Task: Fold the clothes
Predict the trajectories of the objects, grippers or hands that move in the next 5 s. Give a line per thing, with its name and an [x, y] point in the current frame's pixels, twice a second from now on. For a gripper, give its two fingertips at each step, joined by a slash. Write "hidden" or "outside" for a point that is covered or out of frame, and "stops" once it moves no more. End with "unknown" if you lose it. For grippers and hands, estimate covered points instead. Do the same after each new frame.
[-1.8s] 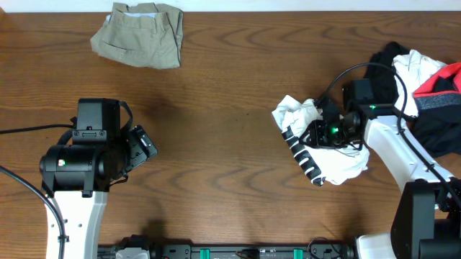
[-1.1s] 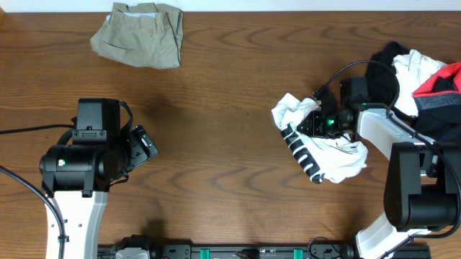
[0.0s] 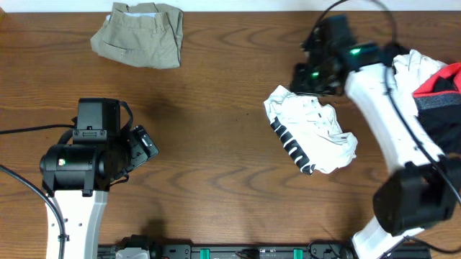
white shirt with black stripes: [310, 132] [310, 132] [319, 131] [328, 129] [286, 124] [245, 135] stops
robot's right gripper: [295, 90]/[304, 91] [310, 132]/[317, 132] [344, 128]/[351, 129] [329, 129]/[336, 130] [279, 120]/[285, 121] [238, 126]/[255, 124] [271, 120]/[295, 117] [283, 144]/[286, 144] [320, 146]/[321, 146] [276, 135]/[277, 135] [270, 162]/[271, 162]

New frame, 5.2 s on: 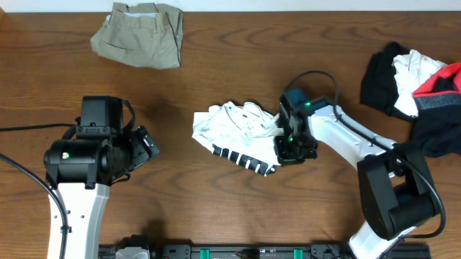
white shirt with black stripes: [245, 137] [245, 137] [245, 137] [246, 134] [246, 126] [247, 118] [247, 118] [247, 119] [247, 119] [239, 124] [232, 128]
robot's left gripper: [111, 168]/[147, 146] [114, 168]/[150, 146] [116, 168]/[151, 147] [116, 168]/[152, 147] [116, 168]/[152, 147] [149, 166]/[179, 147] [199, 165]/[223, 150] [206, 170]/[232, 156] [204, 174]/[231, 160] [200, 172]/[227, 157] [188, 160]/[217, 147]
robot's right gripper: [284, 165]/[284, 165] [294, 136]/[297, 136] [249, 122]/[252, 122] [250, 123]/[250, 123] [259, 99]/[262, 99] [301, 65]/[337, 69] [307, 76]/[325, 78] [296, 86]/[296, 86] [277, 103]/[277, 103] [266, 128]/[266, 128] [263, 136]/[274, 137]

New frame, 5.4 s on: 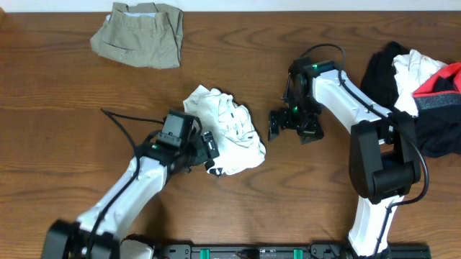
white shirt with black stripes: [225, 132] [225, 132] [236, 124] [235, 121] [226, 105] [188, 38] [164, 15] [148, 21] [141, 24] stops
robot's left gripper: [187, 156]/[216, 146] [203, 148]/[229, 137] [217, 142]/[236, 134] [225, 142]/[226, 141] [222, 111]/[223, 110] [183, 31]/[185, 30] outside [143, 41]/[150, 32] [139, 55]/[154, 32] [108, 9]/outside [123, 22]/[134, 11]
robot's right gripper: [270, 139]/[301, 142] [271, 138]/[302, 141] [272, 144]/[302, 147] [267, 140]/[297, 145] [261, 136]/[291, 143] [261, 136]/[291, 143] [261, 136]/[290, 143] [257, 134]/[286, 142] [256, 134]/[285, 142] [252, 135]/[281, 142] [252, 135]/[281, 142]

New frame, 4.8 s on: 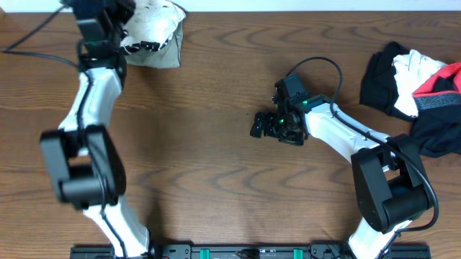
robot's left gripper: [110, 1]/outside [124, 36]/[138, 27] outside [145, 32]/[164, 24] [131, 15]/[161, 3] [96, 28]/[143, 14] [81, 155]/[133, 152] [121, 161]/[164, 160] [139, 165]/[177, 162] stops
robot's right gripper: [252, 136]/[281, 142] [252, 136]/[281, 142] [252, 135]/[280, 142] [252, 136]/[280, 142] [252, 136]/[280, 142] [251, 136]/[279, 142] [260, 157]/[291, 162] [287, 154]/[325, 155] [343, 172]/[386, 181] [353, 168]/[397, 180] [353, 167]/[397, 179]

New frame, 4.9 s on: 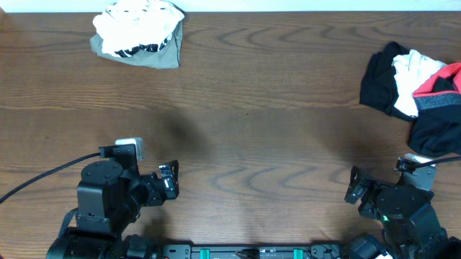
robot's left gripper: [139, 165]/[177, 162] [139, 165]/[177, 162] [139, 164]/[177, 162] [139, 164]/[177, 162] [139, 164]/[177, 162] [139, 165]/[177, 162] [139, 164]/[177, 162] [139, 164]/[177, 162] [139, 164]/[177, 162] [139, 165]/[177, 162] [152, 136]/[186, 140]
robot's right gripper: [354, 167]/[397, 179] [362, 166]/[405, 183] [409, 175]/[443, 208] [391, 154]/[427, 175] [370, 135]/[404, 145] [367, 132]/[401, 137] [351, 137]/[387, 142] [346, 141]/[383, 146] stops

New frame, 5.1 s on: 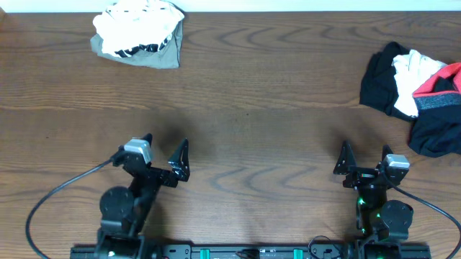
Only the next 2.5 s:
robot's left gripper: [151, 134]/[185, 139] [139, 144]/[172, 144] [132, 145]/[167, 145] [128, 145]/[164, 145] stops

